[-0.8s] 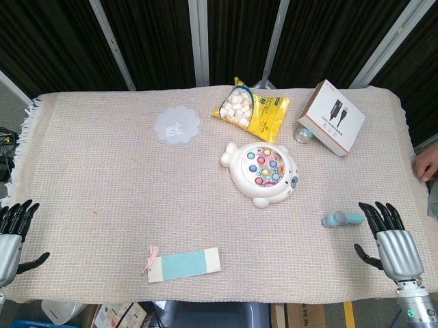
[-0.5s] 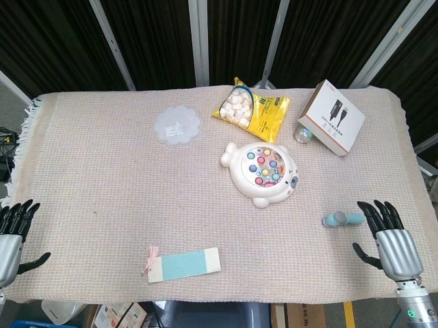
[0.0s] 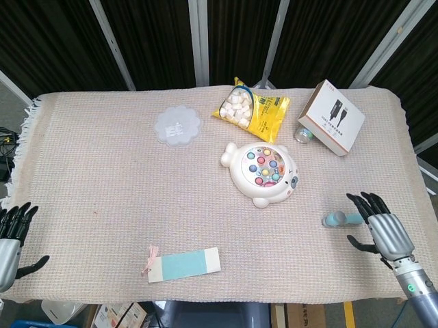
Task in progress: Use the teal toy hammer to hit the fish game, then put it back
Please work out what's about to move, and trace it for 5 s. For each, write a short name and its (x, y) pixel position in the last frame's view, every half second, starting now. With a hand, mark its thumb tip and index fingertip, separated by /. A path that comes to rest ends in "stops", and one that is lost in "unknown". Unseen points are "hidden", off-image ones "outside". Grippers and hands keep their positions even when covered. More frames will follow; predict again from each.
teal toy hammer: (342, 219) (342, 219) (342, 219) (342, 219) (341, 219) (338, 216) (325, 201) (296, 182) (285, 172) (284, 170) (279, 169)
left robot hand: (49, 256)/(38, 206) (52, 256)/(43, 206) (55, 256)/(46, 206) (56, 256)/(48, 206) (56, 256)/(48, 206) (56, 255)/(48, 205) (59, 254)/(53, 204) stops
right robot hand: (348, 236)/(347, 194) (343, 232)/(338, 203) (341, 227)/(334, 210) (340, 224)/(334, 212) (339, 223)/(335, 210) (337, 220)/(335, 205) (323, 206)/(321, 192) (297, 187)/(292, 173) (287, 175)/(281, 162) (286, 173)/(280, 159) (281, 171)/(274, 157)

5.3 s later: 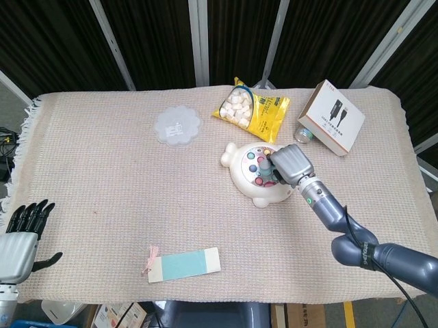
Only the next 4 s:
teal toy hammer: (272, 168) (271, 168) (274, 169) (302, 181) (316, 187) (321, 190) (326, 193) (331, 196) (331, 195)
right robot hand: (274, 171)/(268, 157) (273, 169)/(267, 155) (278, 173)/(271, 159) (303, 185)/(298, 170) (317, 192)/(313, 178) (321, 194)/(318, 180) (326, 196)/(322, 182) (329, 202)/(325, 186) (331, 201)/(324, 182)

